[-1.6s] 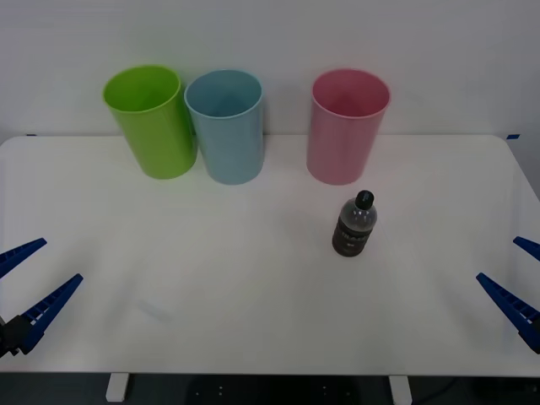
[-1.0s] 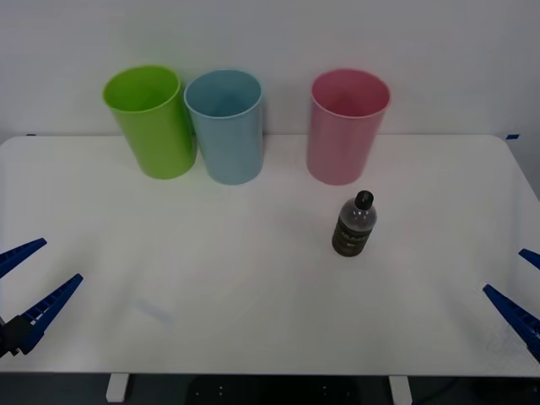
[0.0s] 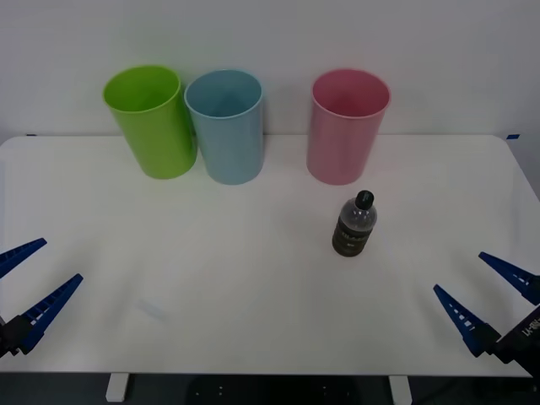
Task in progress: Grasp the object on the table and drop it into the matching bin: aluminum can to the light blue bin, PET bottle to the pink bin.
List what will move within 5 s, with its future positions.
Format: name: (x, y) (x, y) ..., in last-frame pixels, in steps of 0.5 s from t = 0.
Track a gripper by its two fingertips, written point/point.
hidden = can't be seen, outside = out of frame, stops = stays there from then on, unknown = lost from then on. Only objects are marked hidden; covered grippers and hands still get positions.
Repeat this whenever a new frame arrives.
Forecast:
PET bottle with black cap and dark label: (354, 226) (354, 226) (354, 226) (354, 226) (354, 226) (354, 226) (354, 226) (354, 226) (354, 226) (354, 222) (359, 205)
robot's right gripper: (440, 287)/(481, 257) (418, 277)/(460, 250) (399, 265)/(438, 240) (380, 260)/(417, 235) (363, 255)/(400, 230) (346, 249)/(383, 224) (333, 243)/(370, 219) (323, 231)/(360, 209) (326, 229)/(359, 209) (338, 220)/(348, 214) (340, 202)/(350, 197)

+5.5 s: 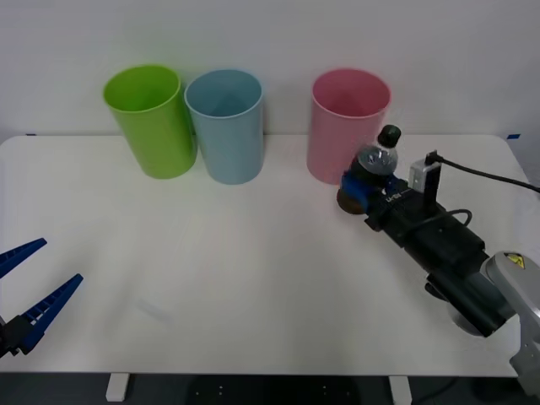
PET bottle with black cap and dark label: (369, 172) (390, 131) (415, 89) (418, 53) (396, 32) (366, 29) (362, 26) hidden hidden hidden (335, 137)
robot's right gripper: (349, 169)/(359, 165) (365, 127)/(376, 124) (390, 88)/(401, 84) (390, 54)/(400, 51) (370, 36)/(380, 34) (342, 36)/(352, 34) (340, 33)/(351, 31) (328, 32)/(366, 23) (350, 33)/(386, 26) (379, 56)/(413, 45) (402, 110)/(435, 92)

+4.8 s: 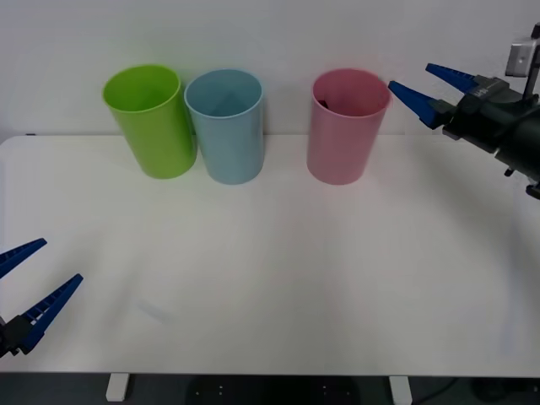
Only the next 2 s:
robot's right gripper: (394, 86)/(428, 71) (407, 151)/(442, 128) (405, 216)/(441, 178) (402, 271)/(432, 222) (391, 285)/(420, 234)

